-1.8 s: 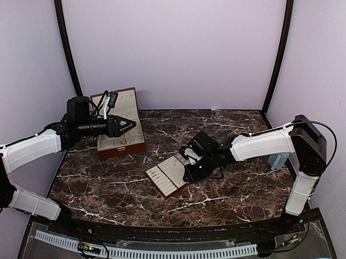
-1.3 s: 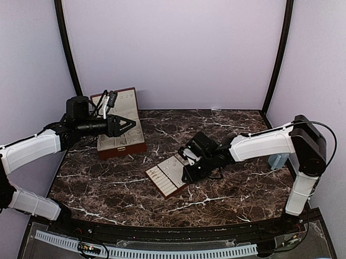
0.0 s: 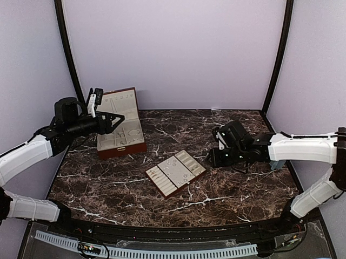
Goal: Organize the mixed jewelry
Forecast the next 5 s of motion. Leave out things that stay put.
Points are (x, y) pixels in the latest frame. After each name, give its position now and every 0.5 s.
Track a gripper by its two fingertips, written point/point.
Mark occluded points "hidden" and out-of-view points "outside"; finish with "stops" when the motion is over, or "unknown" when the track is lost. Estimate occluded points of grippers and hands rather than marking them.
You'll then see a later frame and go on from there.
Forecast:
robot's left gripper: (115, 116)/(124, 118) (104, 115)/(113, 114) stops
robot's right gripper: (207, 160)/(214, 159) (234, 165)/(242, 166) (238, 160)/(246, 161) (243, 163)/(249, 164) (233, 159)/(237, 160) (206, 156)/(210, 157) (200, 153)/(205, 152) (194, 158)/(199, 156) (194, 159)/(197, 157) stops

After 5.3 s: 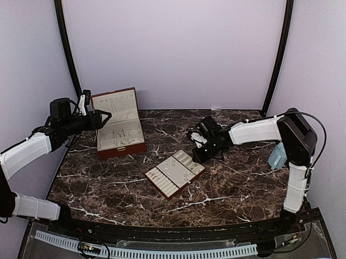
red-brown jewelry box with cream lining: (119, 125) (119, 125) (119, 125) (119, 125) (119, 125) (119, 125) (120, 125) (129, 127) (150, 135) (166, 143) (169, 144)
cream jewelry insert tray: (175, 174) (175, 172) (178, 167) (182, 162) (182, 159) (182, 154) (183, 149) (183, 144) (183, 141) (187, 149) (189, 151)
small silver earring: (185, 175) (183, 174) (184, 169) (185, 164) (185, 160) (185, 156) (186, 151) (186, 145) (186, 142) (189, 150) (191, 152)
robot's left gripper: (102, 116)/(111, 115) (101, 116)/(111, 115) (93, 122)/(105, 119) (87, 140)/(98, 136) (92, 146)/(99, 144) (94, 145)/(98, 144) (97, 143)/(98, 143) (107, 145)/(108, 145) (126, 154)/(127, 154) (141, 165)/(142, 165) (142, 163)/(151, 162)
robot's right gripper: (194, 160)/(196, 159) (195, 160)/(195, 159) (201, 158)/(202, 157) (204, 154)/(204, 154) (204, 150)/(204, 150) (206, 147)/(207, 147) (208, 145)/(209, 145) (208, 139)/(209, 139) (208, 135)/(209, 135) (212, 144)/(212, 144) (214, 148)/(214, 148)

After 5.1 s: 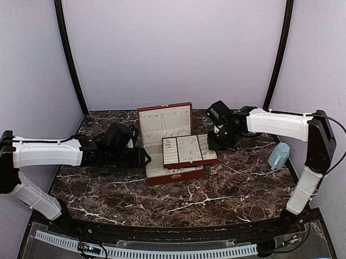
cream jewelry insert tray: (189, 151) (189, 150) (190, 153) (190, 154) (185, 154) (180, 155) (176, 155) (172, 155) (169, 157) stops
small silver earring: (191, 152) (191, 152) (192, 154) (191, 155) (187, 156) (182, 157) (178, 157) (175, 157) (170, 159) stops
robot's left gripper: (141, 160)/(150, 159) (129, 147)/(138, 145) (120, 140)/(136, 138) (109, 126)/(126, 125) (105, 123)/(123, 125) (106, 124)/(124, 125) (107, 124)/(124, 126) (109, 126)/(126, 127) (111, 127)/(128, 129) stops
robot's right gripper: (214, 147)/(214, 147) (215, 145)/(215, 145) (215, 150)/(215, 150) (214, 149)/(214, 149) (209, 149)/(210, 149) (204, 151)/(204, 151) (199, 151)/(200, 151) (196, 152)/(196, 152) (193, 155)/(193, 155) (192, 155)/(193, 155) (190, 154)/(194, 154)

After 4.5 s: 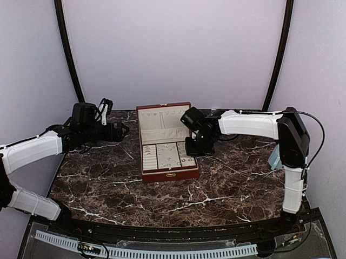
red-brown jewelry box with cream lining: (167, 144) (167, 144) (167, 144) (167, 144) (167, 144) (167, 144) (168, 146) (171, 154) stops
cream jewelry insert tray: (169, 157) (169, 157) (169, 158) (169, 158) (169, 158) (169, 158) (169, 160) (171, 170) stops
small silver earring: (169, 159) (169, 159) (171, 161) (171, 161) (171, 161) (171, 161) (172, 164) (174, 174) stops
robot's left gripper: (112, 128)/(129, 129) (112, 128)/(129, 129) (112, 128)/(129, 129) (117, 130)/(132, 130) (137, 156)/(149, 153) (142, 167)/(155, 164) (143, 171)/(157, 169) (143, 178)/(158, 178) (135, 158)/(151, 160) (121, 136)/(137, 138) (121, 134)/(137, 137)
robot's right gripper: (192, 155)/(193, 155) (189, 154)/(195, 154) (192, 149)/(201, 149) (187, 152)/(201, 152) (184, 156)/(199, 157) (181, 161)/(196, 162) (183, 168)/(197, 167) (185, 177)/(200, 176) (183, 168)/(195, 165) (170, 175)/(178, 171) (172, 176)/(178, 172)

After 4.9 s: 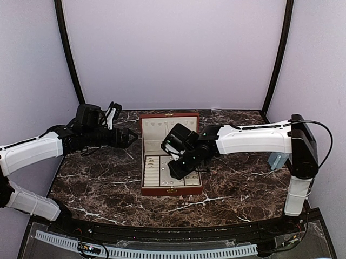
small silver earring: (175, 175) (175, 175) (175, 175) (175, 172) (175, 165) (173, 160) (173, 158) (173, 158) (173, 158) (173, 158) (171, 153)
robot's left gripper: (121, 134)/(137, 137) (121, 135)/(137, 138) (121, 135)/(137, 138) (127, 142)/(140, 143) (150, 158)/(159, 156) (164, 165)/(170, 164) (168, 164)/(172, 163) (170, 161)/(172, 160) (171, 159)/(172, 159) (172, 160)/(172, 160) (169, 156)/(170, 156)
robot's right gripper: (172, 175)/(178, 172) (171, 176)/(176, 173) (173, 175)/(175, 173) (175, 172)/(177, 171) (175, 161)/(176, 161) (173, 156)/(174, 156) (173, 154)/(173, 154) (173, 154)/(173, 154) (173, 155)/(173, 155) (173, 155)/(173, 155) (175, 146)/(186, 146)

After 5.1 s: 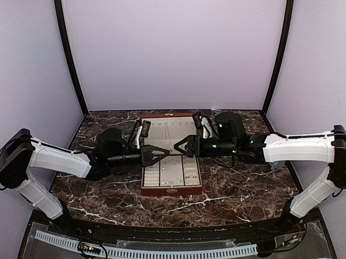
small silver earring: (171, 151) (170, 150) (169, 149) (169, 148) (168, 147) (172, 148) (179, 156) (180, 170) (180, 176) (179, 179) (178, 180)
robot's left gripper: (169, 153)/(169, 153) (168, 148)/(168, 148) (168, 148)/(168, 148) (168, 150)/(168, 150) (167, 148)/(167, 149) (166, 148)/(167, 150) (161, 148)/(164, 150) (142, 138)/(147, 139) (134, 134)/(140, 136) stops
robot's right gripper: (175, 147)/(185, 148) (168, 142)/(173, 143) (168, 145)/(170, 145) (169, 146)/(170, 147) (169, 146)/(170, 146) (172, 145)/(173, 145) (181, 156)/(182, 156) (183, 169)/(183, 168) (178, 176)/(179, 175) (179, 180)/(180, 179) (179, 180)/(179, 179)

